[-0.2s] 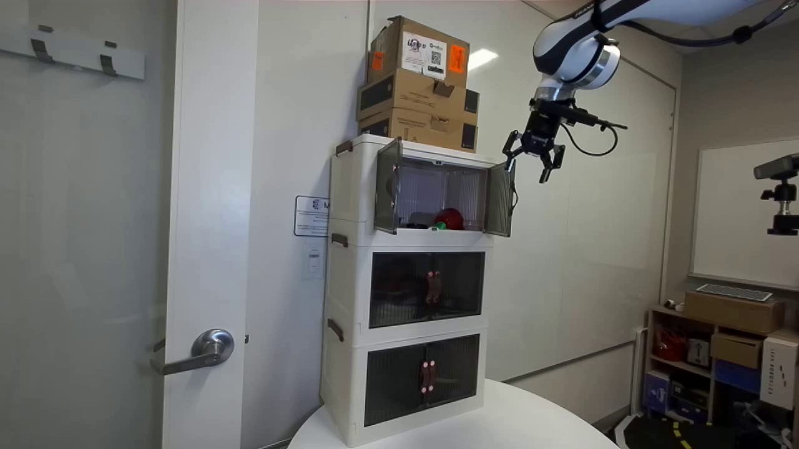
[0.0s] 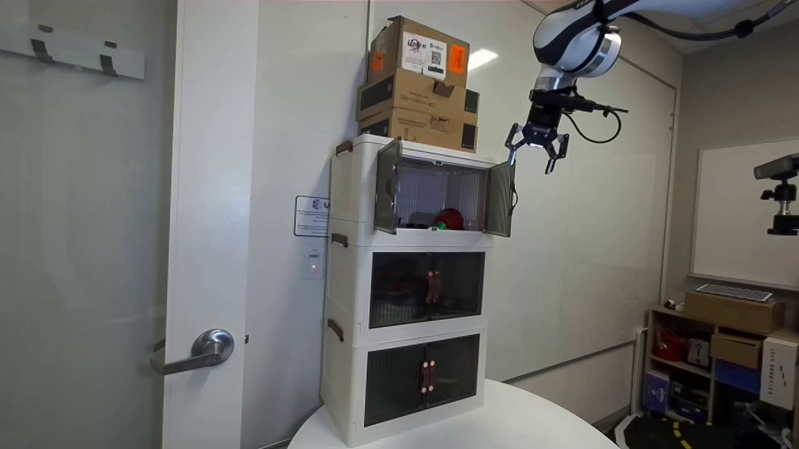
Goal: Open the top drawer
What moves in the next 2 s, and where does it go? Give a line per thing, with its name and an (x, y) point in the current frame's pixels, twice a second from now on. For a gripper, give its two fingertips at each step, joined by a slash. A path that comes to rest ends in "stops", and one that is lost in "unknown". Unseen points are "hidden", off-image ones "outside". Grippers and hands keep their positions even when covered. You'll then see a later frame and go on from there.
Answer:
gripper: (547, 174)/(513, 167) (573, 151)/(536, 153) (581, 135)/(540, 142) (559, 122)/(520, 124) (540, 176)/(512, 177)

